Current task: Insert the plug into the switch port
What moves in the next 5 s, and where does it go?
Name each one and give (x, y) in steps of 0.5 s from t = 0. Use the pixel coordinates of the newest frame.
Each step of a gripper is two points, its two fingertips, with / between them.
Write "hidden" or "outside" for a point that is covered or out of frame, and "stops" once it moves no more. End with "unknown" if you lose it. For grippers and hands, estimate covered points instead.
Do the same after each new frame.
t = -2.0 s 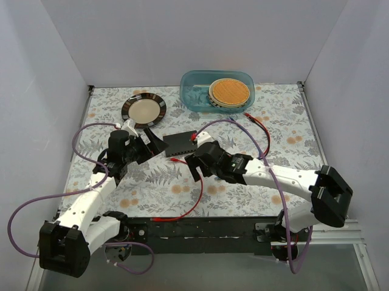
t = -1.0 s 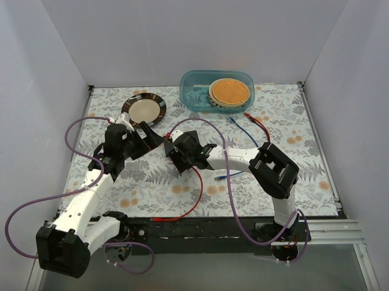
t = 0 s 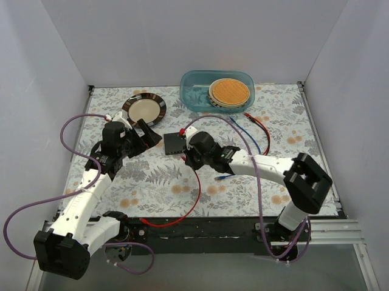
red network cable: (198, 201) (200, 197) (200, 196) (199, 194) (195, 194) (194, 193) (203, 195) (222, 188) (226, 191) (226, 188) (228, 181)
robot's left gripper: (144, 145)/(161, 136) (157, 138)/(171, 131) (182, 145)/(192, 142) (191, 142)/(192, 142) (189, 141)/(191, 141) (189, 140)/(191, 140) (183, 138)/(193, 139) (180, 137)/(190, 140) (186, 139)/(192, 143) (191, 142)/(192, 142) (187, 133)/(188, 133)
robot's right gripper: (187, 162)/(187, 162) (192, 150)/(192, 150) (191, 151)/(191, 151) (190, 148)/(190, 148) (185, 153)/(194, 146) (184, 157)/(187, 154) (188, 155)/(188, 155) (194, 159)/(194, 159) (194, 162)/(194, 162) (194, 161)/(194, 161) (199, 147)/(209, 134)

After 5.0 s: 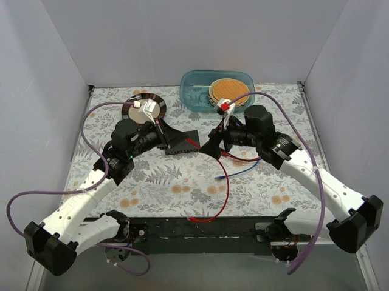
red network cable: (228, 181) (229, 182) (230, 179) (232, 175) (248, 181) (253, 182) (254, 182) (246, 159) (243, 155) stops
robot's left gripper: (187, 134)/(188, 134) (186, 135)/(188, 135) (186, 134)/(187, 133) (171, 134)/(186, 132) (169, 133)/(182, 142) (185, 142)/(190, 147) (189, 144)/(190, 145) (187, 135)/(188, 135) stops
robot's right gripper: (198, 149)/(207, 136) (189, 147)/(201, 133) (189, 141)/(193, 137) (189, 136)/(189, 136) (191, 150)/(191, 150) (190, 153)/(190, 153) (190, 154)/(190, 153) (189, 145)/(197, 132) (188, 143)/(199, 131) (187, 143)/(196, 133) (186, 145)/(190, 140)

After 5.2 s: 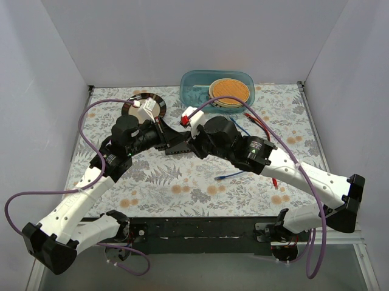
red network cable: (241, 153) (242, 160) (249, 171) (240, 172) (247, 167) (245, 168) (242, 170) (239, 171) (237, 170) (234, 171) (231, 172)
black network switch: (182, 142) (182, 142) (182, 142) (182, 142) (182, 145) (181, 149) stops
robot's left gripper: (185, 136)/(186, 136) (176, 135)/(191, 132) (165, 134)/(186, 129) (173, 125)/(192, 123) (172, 135)/(191, 133) (167, 150)/(186, 146) (160, 151)/(179, 146) (155, 150)/(173, 144) stops
robot's right gripper: (187, 144)/(189, 141) (192, 142)/(192, 142) (215, 143)/(215, 143) (207, 151)/(207, 151) (203, 155)/(203, 155) (200, 156)/(200, 156) (200, 165)/(200, 165) (197, 170)/(197, 170) (191, 168)/(191, 168) stops

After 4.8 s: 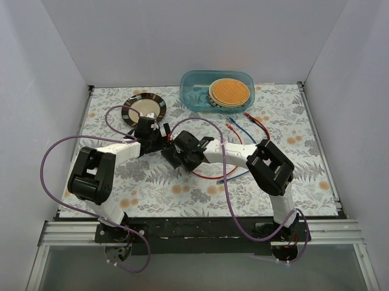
red network cable: (232, 172) (230, 173) (229, 173) (227, 174) (226, 174) (225, 174) stops
black network switch: (180, 151) (180, 150) (180, 150) (179, 149) (180, 147) (180, 146) (181, 144) (182, 144) stops
robot's left gripper: (157, 148)/(175, 143) (157, 148)/(174, 143) (158, 148)/(175, 143) (159, 148)/(176, 143) (161, 149)/(176, 144) (165, 151)/(177, 148) (159, 152)/(175, 147) (157, 144)/(165, 140) (164, 140)/(168, 138) (165, 141)/(169, 140) (167, 143)/(170, 141)
robot's right gripper: (189, 168)/(189, 168) (190, 168)/(190, 168) (189, 169)/(189, 169) (186, 168)/(186, 168) (184, 166)/(184, 166) (184, 164)/(184, 164) stops

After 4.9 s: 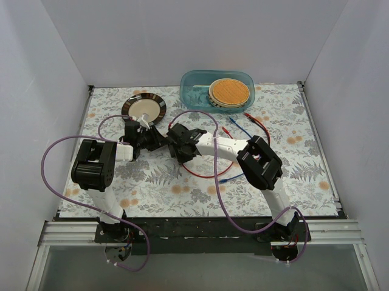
robot's left gripper: (167, 143)/(170, 141) (161, 140)/(166, 137) (167, 135)/(170, 132) (169, 138)/(172, 136) (169, 141)/(172, 139) (169, 142)/(172, 140) (170, 141)/(175, 139) (172, 139)/(178, 137) (177, 139)/(182, 138) (179, 139)/(184, 139) (180, 141)/(185, 142)
robot's right gripper: (181, 162)/(181, 162) (182, 162)/(182, 162) (182, 162)/(182, 162) (184, 163)/(184, 163) (186, 165)/(186, 165) (187, 165)/(187, 165) (188, 164)/(188, 164) (189, 163)/(189, 163) (191, 162)/(191, 162) (193, 161)/(193, 161) (195, 161)/(195, 161)

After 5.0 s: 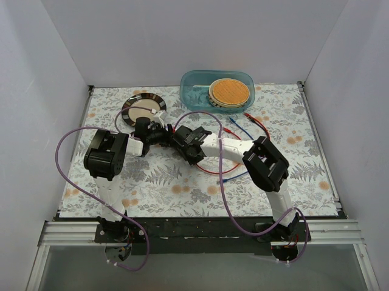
robot's left gripper: (180, 141)/(185, 142) (181, 141)/(186, 143) (181, 143)/(186, 144) (179, 143)/(186, 144) (169, 146)/(182, 141) (157, 140)/(174, 134) (162, 144)/(175, 139) (166, 146)/(179, 142) (169, 145)/(181, 142) stops
robot's right gripper: (195, 161)/(195, 161) (196, 161)/(196, 161) (196, 161)/(196, 161) (196, 162)/(196, 162) (189, 164)/(194, 161) (188, 169)/(204, 159) (211, 166)/(229, 156) (219, 181)/(235, 172) (221, 189)/(234, 179) (220, 187)/(232, 176) (219, 182)/(230, 173)

